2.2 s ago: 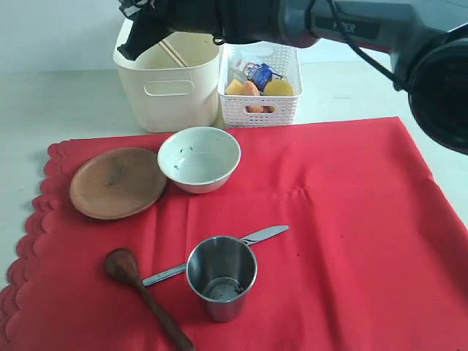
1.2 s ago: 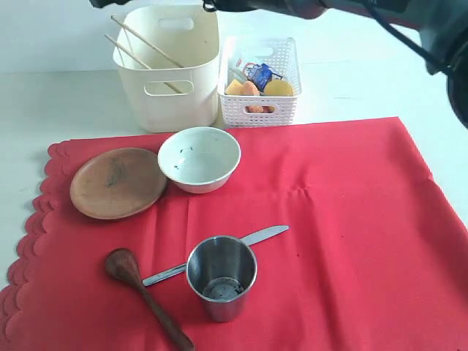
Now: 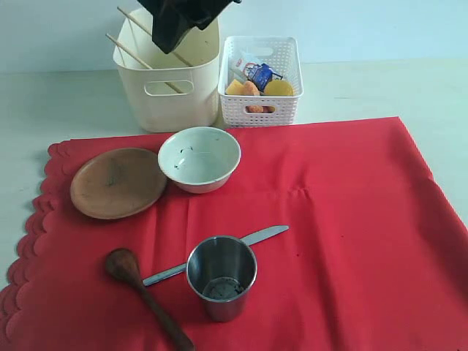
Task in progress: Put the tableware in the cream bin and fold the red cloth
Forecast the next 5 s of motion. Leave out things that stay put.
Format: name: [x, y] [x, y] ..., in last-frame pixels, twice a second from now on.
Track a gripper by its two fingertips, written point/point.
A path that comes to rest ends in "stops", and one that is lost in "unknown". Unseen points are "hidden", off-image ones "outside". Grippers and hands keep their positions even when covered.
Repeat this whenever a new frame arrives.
steel cup: [222, 278] [222, 278] [222, 278] [222, 278] [222, 278] [222, 275] [222, 262] [166, 152] [127, 50] [139, 26] [155, 47]
right gripper: [164, 51]/[200, 28] [179, 77]/[217, 55] [217, 146]/[252, 121] [234, 220]/[268, 195] [229, 256]/[263, 240] [221, 266]/[255, 261] [212, 250]/[243, 245] [159, 141]/[190, 145] [113, 46]/[140, 53] [108, 35]/[126, 35] [123, 62]/[140, 57]

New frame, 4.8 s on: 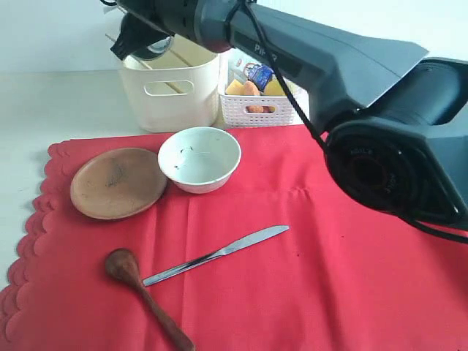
wooden chopstick: [146, 66] [152, 71] [166, 82] [172, 87] stops
steel cup: [151, 39] [165, 57] [184, 70] [192, 75] stops
right gripper: [117, 54]/[132, 51] [122, 52]/[149, 48] [113, 18]/[160, 17] outside outside outside outside outside outside outside outside

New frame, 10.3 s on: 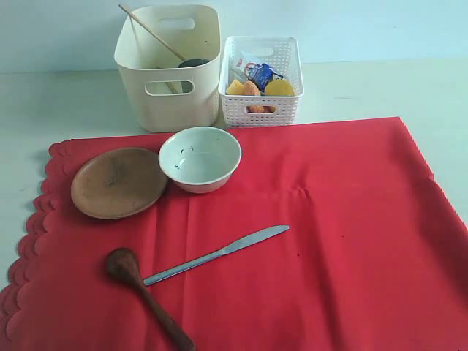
white bowl: [200, 159] [200, 159] [200, 159] [200, 159] [201, 161] [202, 158] [193, 98] [177, 27] [165, 12] [163, 30] [163, 51]
left gripper: outside [72, 132]/[64, 146] [136, 132]/[118, 143] [173, 151]/[146, 156] [182, 160]/[160, 161] [173, 155]/[163, 154] [162, 94]/[151, 94] outside outside [159, 30]/[144, 36] [165, 45]/[144, 54]

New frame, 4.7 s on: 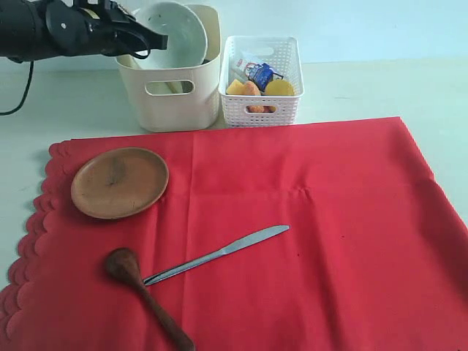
white bowl: [167, 39] [159, 60] [162, 67] stops
brown wooden plate: [119, 183] [119, 183] [119, 183] [119, 183] [119, 183] [119, 183] [119, 183] [120, 183] [125, 182] [135, 181] [141, 174]
left gripper: [165, 42]/[148, 50] [165, 46]/[140, 56] [137, 4]/[117, 10] [125, 86]/[117, 79] [111, 140]/[102, 133] [100, 156]/[85, 154] [90, 171]/[67, 175] [90, 179]/[63, 189] [105, 176]/[78, 188] [109, 176]/[89, 185] [103, 168]/[94, 174]

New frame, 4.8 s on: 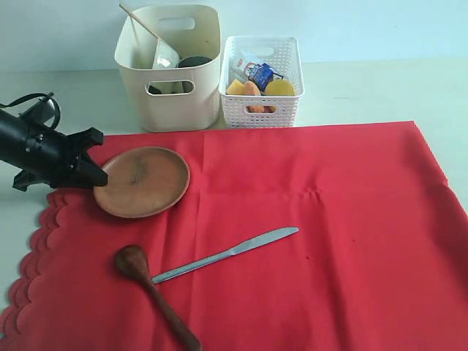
brown wooden plate: [141, 182] [140, 162] [132, 89] [124, 16] [165, 44] [168, 76] stops
left gripper: [105, 179]/[96, 185] [99, 151]/[91, 156] outside outside [132, 22]/[126, 28] [145, 26]/[138, 32] [150, 17]/[141, 19] [154, 74]/[144, 78] [173, 152]/[169, 148] [208, 216]/[215, 199] [233, 248]/[244, 229]

